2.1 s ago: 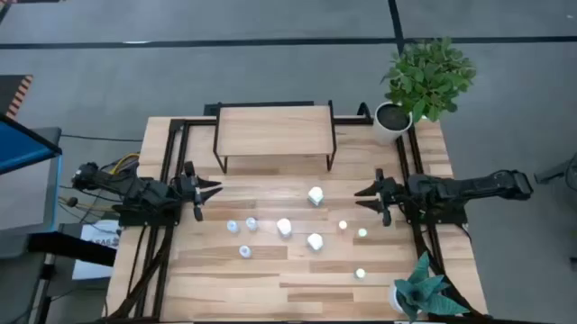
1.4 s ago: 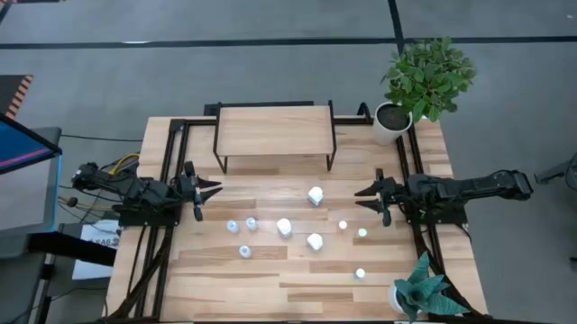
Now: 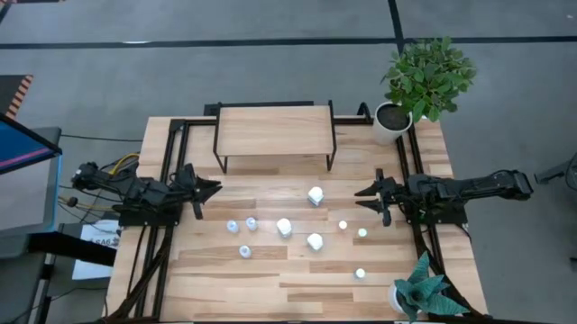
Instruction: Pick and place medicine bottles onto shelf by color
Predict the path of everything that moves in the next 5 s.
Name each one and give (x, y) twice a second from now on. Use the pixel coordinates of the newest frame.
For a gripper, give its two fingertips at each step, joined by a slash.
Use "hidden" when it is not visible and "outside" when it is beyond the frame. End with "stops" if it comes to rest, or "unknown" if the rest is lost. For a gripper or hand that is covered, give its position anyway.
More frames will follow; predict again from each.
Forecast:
robot's left gripper: (222, 184)/(223, 187) (223, 182)/(223, 185) (221, 176)/(223, 187) (218, 172)/(221, 184) (226, 177)/(228, 190) stops
robot's right gripper: (355, 202)/(355, 195) (355, 202)/(354, 193) (359, 190)/(358, 181) (363, 188)/(361, 173) (340, 190)/(343, 179) (320, 191)/(325, 177) (313, 195)/(320, 183) (312, 197)/(320, 185) (312, 196)/(319, 183) (315, 200)/(316, 185) (321, 193)/(310, 182)

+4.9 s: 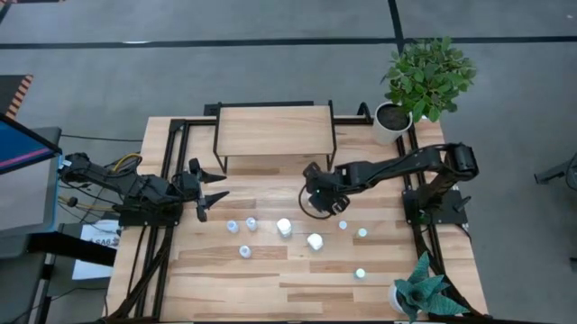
white square medicine bottle: hidden hidden hidden hidden (309, 194) (307, 194) (307, 193) (307, 193) hidden (270, 161) (270, 121)
robot's right gripper: (320, 194)/(310, 182) (321, 191)/(309, 184) (318, 197)/(306, 190) (314, 203)/(306, 191) (313, 201)/(300, 195) (315, 205)/(301, 202) (313, 206)/(300, 203) (311, 206)/(302, 203) (299, 199)/(292, 193) (273, 180)/(269, 171) (269, 119)/(270, 111)

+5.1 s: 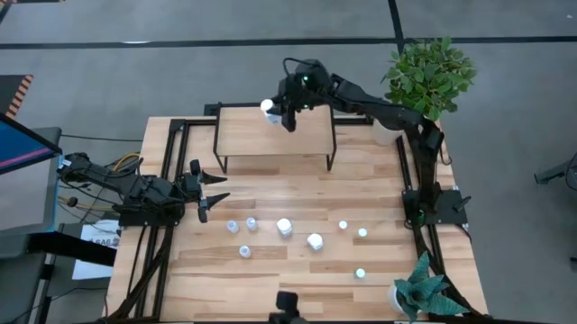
robot's left gripper: (228, 180)/(230, 193) (228, 180)/(230, 193) (228, 180)/(230, 193) (228, 180)/(230, 193) (228, 180)/(230, 193) (239, 186)/(241, 199) (259, 204)/(260, 217) (263, 204)/(263, 217) stops
robot's right gripper: (267, 113)/(268, 105) (269, 117)/(271, 109) (270, 119)/(272, 109) (270, 119)/(273, 107) (280, 121)/(284, 110) (321, 165)/(321, 152) (341, 201)/(340, 188) (333, 217)/(334, 202) (325, 227)/(325, 213) (320, 219)/(322, 205) (319, 218)/(321, 204)

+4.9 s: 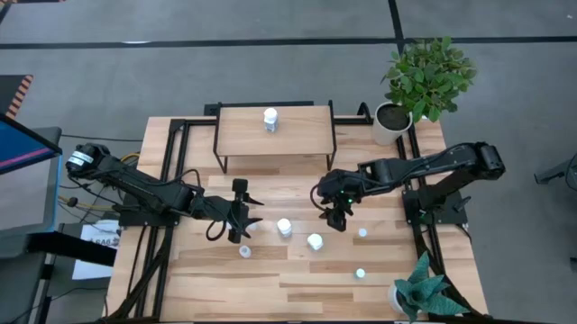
white square medicine bottle: (284, 228) (284, 228) (284, 228) (284, 228) (284, 228) (284, 228) (284, 228) (284, 228) (284, 227) (282, 226) (274, 170)
robot's left gripper: (264, 205)/(263, 218) (267, 205)/(266, 218) (270, 195)/(270, 211) (272, 192)/(272, 211) (272, 196)/(272, 214) (273, 197)/(271, 216) (273, 201)/(271, 219) (285, 214)/(281, 232) (287, 219)/(283, 235) (287, 223)/(284, 231) (279, 164)/(278, 174)
robot's right gripper: (319, 218)/(321, 204) (319, 217)/(321, 203) (319, 218)/(321, 203) (320, 220)/(321, 206) (335, 243)/(338, 227) (332, 242)/(336, 226) (326, 236)/(332, 222) (324, 237)/(329, 223) (327, 243)/(331, 228) stops

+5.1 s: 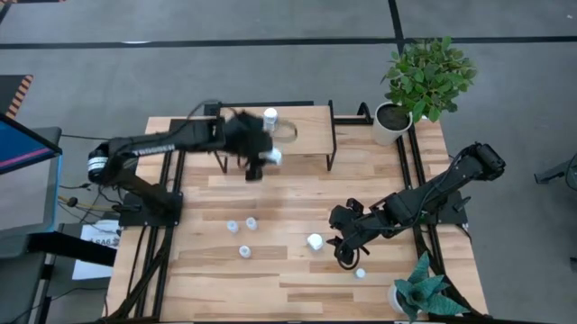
white square medicine bottle: (271, 157) (261, 131) stops
white square medicine bottle: (315, 242) (315, 242) (315, 242) (315, 242) (315, 242) (315, 242) hidden (315, 242) hidden hidden (303, 217)
robot's left gripper: (275, 150)/(275, 159) (261, 125)/(262, 133) (259, 120)/(262, 131) (260, 112)/(264, 125) (252, 117)/(254, 132) (251, 118)/(253, 133) (251, 118)/(252, 133) (251, 118)/(252, 134) (250, 119)/(251, 135) (250, 120)/(251, 135) (239, 122)/(240, 137)
robot's right gripper: (327, 243)/(331, 228) (327, 242)/(331, 227) (327, 242)/(331, 227) (326, 242)/(330, 227) (327, 264)/(331, 249) (317, 245)/(322, 233) (316, 257)/(319, 241) (312, 246)/(316, 231) (313, 251)/(317, 235) (311, 251)/(315, 237) (307, 235)/(310, 226)

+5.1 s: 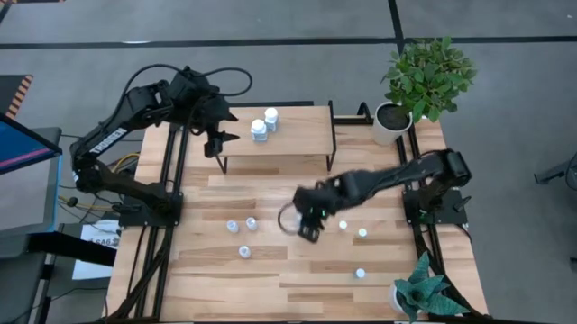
white square medicine bottle: (303, 217) (287, 152) (281, 131) hidden hidden (282, 135) stops
robot's left gripper: (237, 121)/(238, 136) (238, 123)/(239, 138) (237, 123)/(239, 138) (237, 123)/(239, 138) (237, 123)/(239, 138) (236, 124)/(238, 140) (234, 132)/(235, 146) (233, 142)/(233, 156) (256, 183)/(253, 198) (274, 189)/(272, 204) (271, 188)/(270, 203)
robot's right gripper: (300, 222)/(304, 214) (285, 156)/(289, 148) (286, 142)/(290, 135) (278, 139)/(283, 129) (276, 132)/(282, 120) (319, 154)/(326, 140) (358, 201)/(366, 186) (371, 228)/(380, 215) (365, 229)/(376, 219) (361, 232)/(372, 222) (358, 234)/(367, 225)

